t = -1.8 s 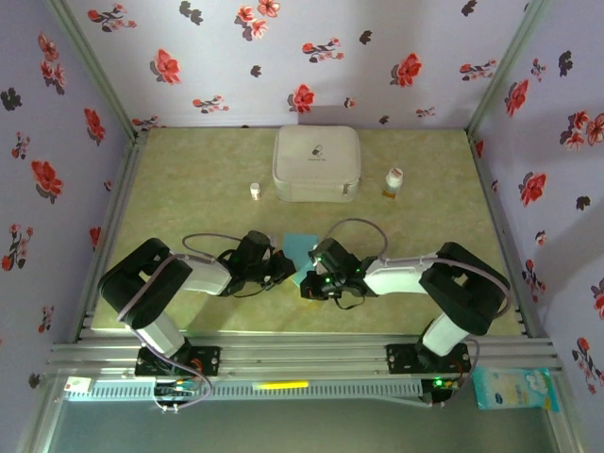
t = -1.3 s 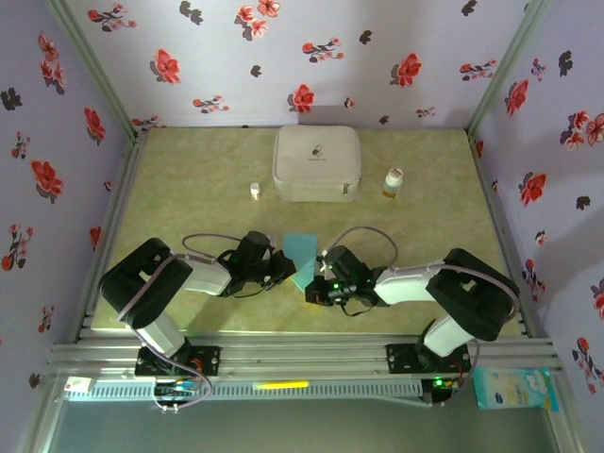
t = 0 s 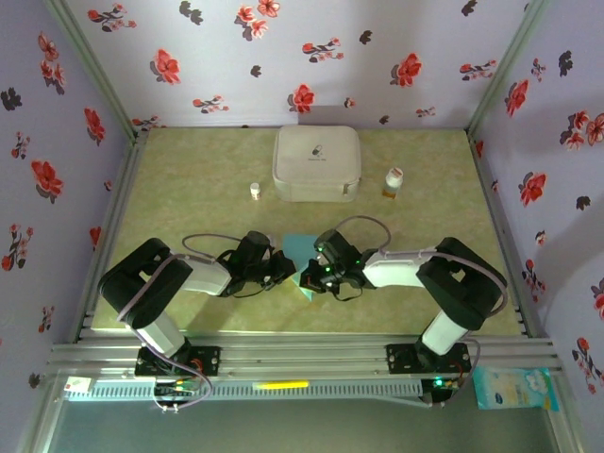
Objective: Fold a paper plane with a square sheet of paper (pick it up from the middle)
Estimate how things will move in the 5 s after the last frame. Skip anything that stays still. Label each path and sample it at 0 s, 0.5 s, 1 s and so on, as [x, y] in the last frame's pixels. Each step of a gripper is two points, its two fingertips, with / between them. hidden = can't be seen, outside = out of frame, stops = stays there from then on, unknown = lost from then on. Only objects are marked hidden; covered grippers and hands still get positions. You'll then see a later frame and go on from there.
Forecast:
robot's left gripper: [296, 270]/[296, 270] [297, 265]/[297, 265] [301, 271]/[301, 271] [298, 277]/[298, 277] [289, 267]/[289, 267] [279, 262]/[279, 262] [288, 262]/[289, 262] [291, 268]/[291, 268] stops
robot's right gripper: [302, 285]/[302, 285] [305, 288]/[305, 288] [305, 288]/[305, 288] [305, 288]/[305, 288] [305, 288]/[305, 288] [305, 288]/[305, 288] [305, 288]/[305, 288] [308, 288]/[308, 288] [296, 280]/[296, 280] [308, 291]/[309, 291] [318, 299]/[320, 300]

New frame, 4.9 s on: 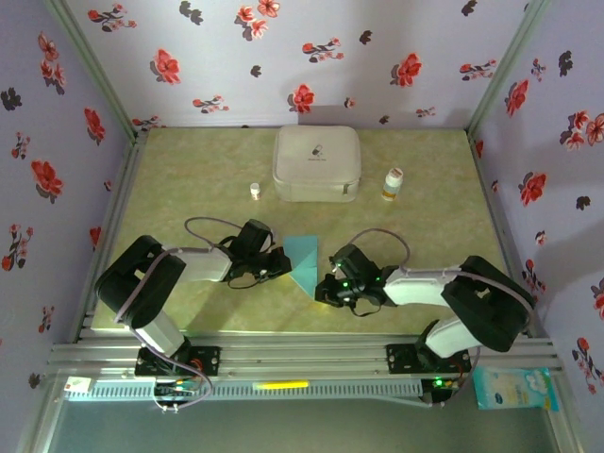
robot's left gripper: [290, 269]/[290, 269] [290, 269]/[290, 269] [291, 269]/[291, 269] [291, 267]/[291, 267] [283, 263]/[288, 260] [263, 261]/[271, 256] [265, 264]/[271, 260] [269, 264]/[275, 259] [273, 263]/[279, 258] [273, 262]/[279, 257] [273, 256]/[280, 249]
robot's right gripper: [316, 298]/[317, 298] [306, 281]/[307, 282] [304, 290]/[305, 290] [326, 294]/[329, 295] [335, 267]/[346, 269] [329, 262]/[340, 265] [320, 261]/[329, 263] [312, 259]/[318, 261] [310, 259]/[315, 261] [310, 259]/[311, 259] [310, 258]/[310, 258]

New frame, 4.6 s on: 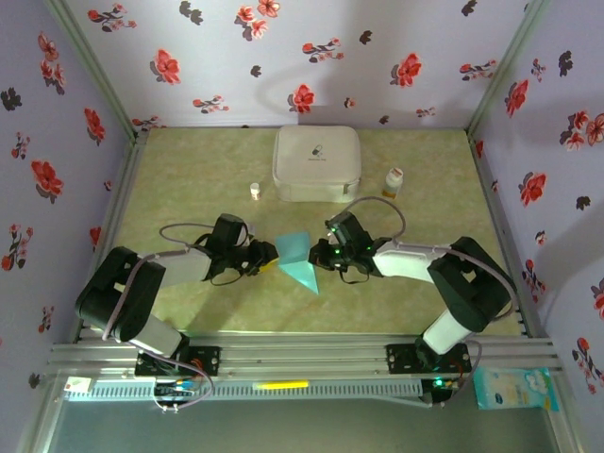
robot's left gripper: [273, 262]/[279, 256] [273, 255]/[281, 248] [274, 256]/[282, 249] [278, 255]/[284, 248] [282, 253]/[285, 250] [282, 249]/[282, 249] [279, 244]/[280, 243] [283, 241]/[286, 237] [284, 243]/[287, 239] [283, 244]/[287, 239] [281, 242]/[282, 241]
robot's right gripper: [310, 258]/[311, 258] [309, 257]/[310, 257] [312, 256]/[312, 256] [313, 256]/[313, 256] [313, 256]/[314, 256] [319, 254]/[327, 258] [304, 277]/[314, 271] [301, 281]/[310, 272] [302, 276]/[307, 271] stops

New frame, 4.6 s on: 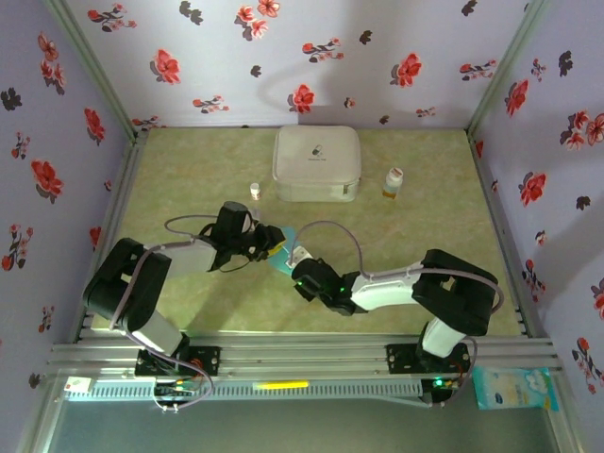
robot's left gripper: [282, 244]/[286, 239] [282, 241]/[282, 241] [282, 241]/[282, 241] [282, 241]/[282, 241] [280, 243]/[284, 239] [270, 240]/[278, 232] [269, 243]/[276, 234] [268, 243]/[276, 235] [270, 243]/[272, 241] [275, 251]/[275, 251] [274, 255]/[274, 255]

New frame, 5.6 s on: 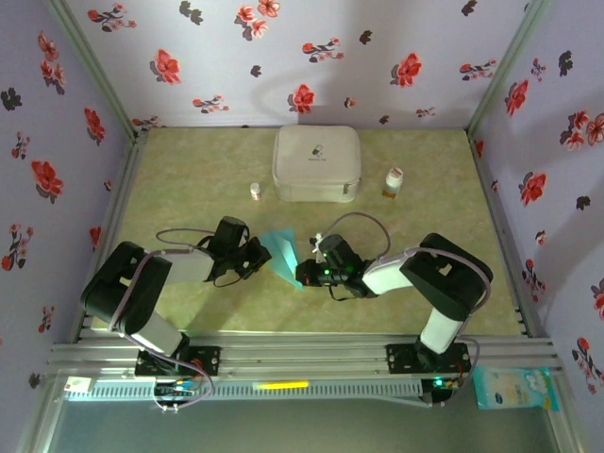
robot's left gripper: [270, 258]/[270, 258] [269, 258]/[269, 258] [282, 245]/[282, 245] [288, 245]/[288, 245] stops

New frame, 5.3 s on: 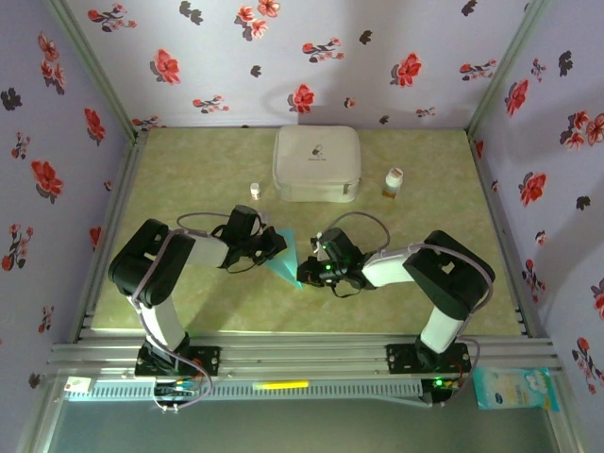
robot's right gripper: [297, 278]/[298, 278] [299, 281]/[300, 281] [301, 285]/[302, 285] [303, 286]/[305, 287] [305, 287]/[306, 287] [305, 289]/[308, 290] [297, 273]/[298, 273] [292, 279]/[292, 279] [296, 285]/[296, 285] [306, 293]/[306, 293] [290, 263]/[290, 263]

